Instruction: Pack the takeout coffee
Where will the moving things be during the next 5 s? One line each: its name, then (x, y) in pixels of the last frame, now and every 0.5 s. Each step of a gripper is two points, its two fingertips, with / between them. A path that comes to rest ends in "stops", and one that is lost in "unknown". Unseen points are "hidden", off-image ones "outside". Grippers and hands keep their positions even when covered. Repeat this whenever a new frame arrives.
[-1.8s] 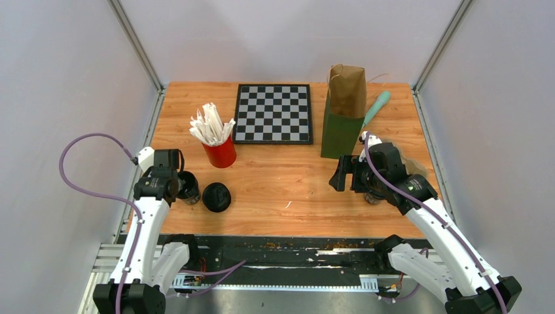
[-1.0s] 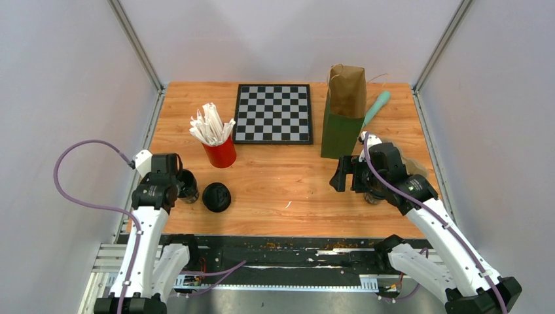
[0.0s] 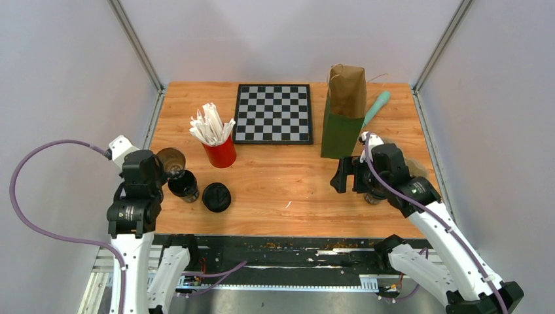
brown translucent cup: (172, 163) (212, 172) (258, 188) (297, 201) (305, 201) stops
robot's left gripper: (155, 169)/(155, 169) (191, 162)/(191, 162) (245, 184)/(245, 184) (290, 184)/(290, 184) (298, 190)/(298, 190) (288, 180)/(304, 188) (246, 171)/(269, 175) (217, 185)/(228, 183) (222, 190)/(227, 189) (224, 189)/(226, 188) (226, 189)/(226, 189)
robot's right gripper: (331, 182)/(355, 179) (340, 180)/(365, 178) (342, 175)/(366, 175) (344, 182)/(368, 181) (344, 187)/(368, 187) (340, 187)/(364, 187) (338, 188)/(360, 187) (334, 186)/(356, 185) (335, 186)/(356, 185) (334, 186)/(355, 185) (330, 185)/(351, 184)

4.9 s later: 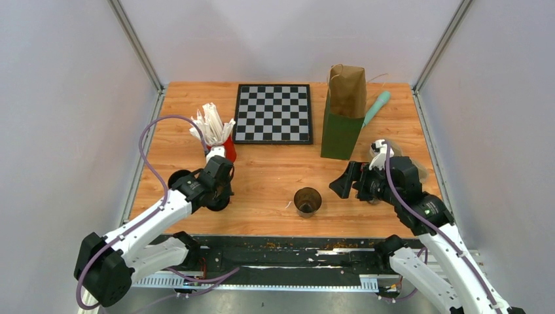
black cup lid: (216, 197) (216, 193) (227, 186) (256, 180) (270, 207) (270, 216) (270, 214) (270, 213) (271, 200) (275, 178) (283, 173)
robot's left gripper: (227, 189)/(227, 189) (223, 184)/(223, 184) (237, 179)/(237, 179) (260, 173)/(260, 173) (267, 172)/(267, 172) (254, 189)/(261, 189) (257, 203)/(266, 205) (257, 206)/(263, 209) (265, 199)/(265, 199) (263, 177)/(263, 177) (276, 176)/(276, 176)
robot's right gripper: (330, 185)/(351, 185) (327, 182)/(349, 182) (315, 180)/(334, 170) (280, 204)/(289, 173) (264, 198)/(276, 165) (283, 183)/(304, 159) (309, 185)/(332, 170) (315, 186)/(339, 173) (306, 193)/(328, 178) (296, 201)/(313, 175) (284, 202)/(300, 170)

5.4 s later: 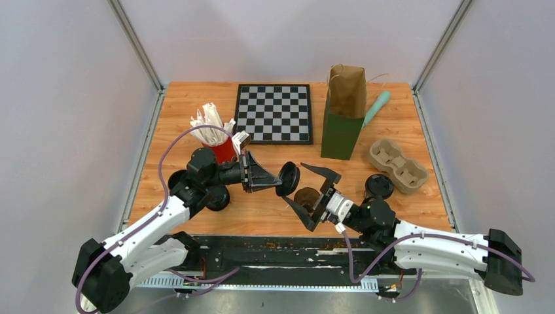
black cup lid: (288, 179) (289, 184) (288, 185) (291, 184) (298, 183) (304, 185) (310, 188) (305, 192) (307, 197) stops
robot's left gripper: (282, 181)/(282, 181) (285, 187)/(285, 187) (284, 188)/(284, 188) (283, 189)/(285, 186) (264, 178)/(276, 175) (225, 168)/(248, 173) (216, 170)/(238, 179) stops
robot's right gripper: (281, 195)/(299, 164) (280, 200)/(296, 168) (278, 200)/(292, 170) (279, 195)/(295, 166) (286, 187)/(304, 165) (295, 193)/(317, 179) (306, 194)/(328, 184) (295, 197)/(316, 184) (297, 203)/(317, 190) stops

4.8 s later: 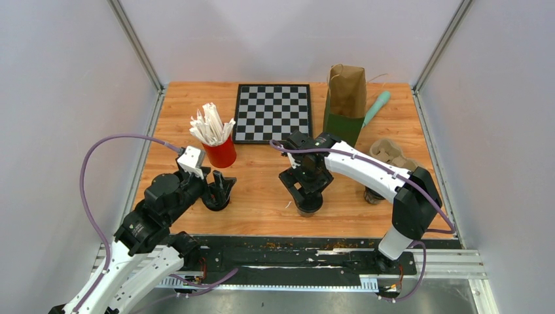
brown translucent cup: (307, 202) (307, 202) (307, 202) (307, 202) (307, 202) (309, 203) (303, 208) (301, 211) (299, 209) stops
black cup lid: (309, 200) (309, 200) (309, 200) (309, 199) (309, 199) (310, 200) (303, 204) (301, 210) (299, 209) (306, 250) (306, 254)
robot's left gripper: (212, 168)/(235, 177) (212, 168)/(235, 177) (211, 168)/(234, 176) (238, 179)/(254, 188) (266, 185)/(278, 190) (276, 188)/(286, 190) (277, 192)/(286, 194) (278, 202)/(287, 203) (278, 201)/(287, 203) (273, 199)/(284, 202) (266, 198)/(278, 202)
robot's right gripper: (299, 204)/(319, 191) (299, 203)/(320, 190) (300, 202)/(321, 188) (313, 199)/(328, 192) (311, 194)/(323, 189) (311, 193)/(319, 189) (303, 196)/(310, 193) (302, 203)/(313, 198) (301, 202)/(313, 196) (299, 201)/(310, 196) (307, 227)/(319, 222)

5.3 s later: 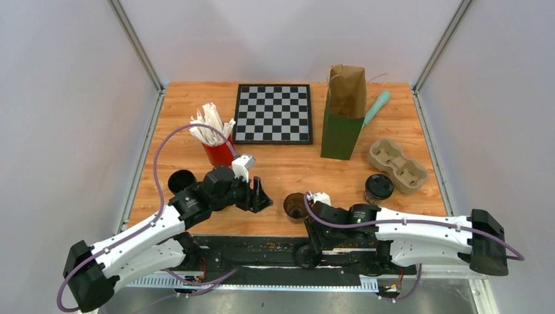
black cup lid: (306, 255) (305, 255) (301, 253) (276, 231) (271, 215) (281, 202) (289, 191) (289, 185) (289, 178) stops
robot's left gripper: (260, 197)/(272, 201) (252, 196)/(265, 201) (250, 191)/(262, 197) (259, 198)/(267, 204) (263, 203)/(263, 203) (266, 199)/(266, 199) (281, 186)/(281, 186) (282, 179)/(282, 179) stops
robot's right gripper: (312, 247)/(323, 242) (315, 250)/(322, 247) (310, 247)/(311, 247) (287, 223)/(289, 222) (280, 207)/(282, 206) (280, 199)/(298, 182) (289, 203)/(303, 174) (298, 194)/(317, 164) (286, 196)/(303, 166) (277, 193)/(292, 163) (276, 191)/(291, 163)

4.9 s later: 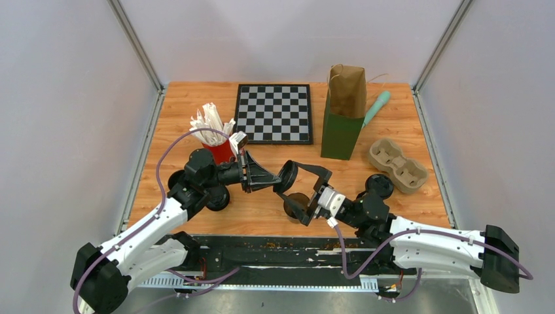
black cup lid: (285, 177) (284, 176) (284, 177) (288, 178) (293, 179) (297, 193) (296, 201) stops
robot's left gripper: (280, 179)/(280, 179) (279, 179)/(279, 179) (279, 181)/(279, 180) (273, 185)/(277, 179) (224, 165)/(245, 163) (200, 170)/(224, 171) (197, 172)/(221, 175) stops
robot's right gripper: (276, 191)/(291, 163) (275, 190)/(289, 164) (274, 190)/(288, 165) (281, 192)/(295, 167) (288, 192)/(304, 173) (297, 206)/(315, 191) (292, 208)/(309, 193) stops

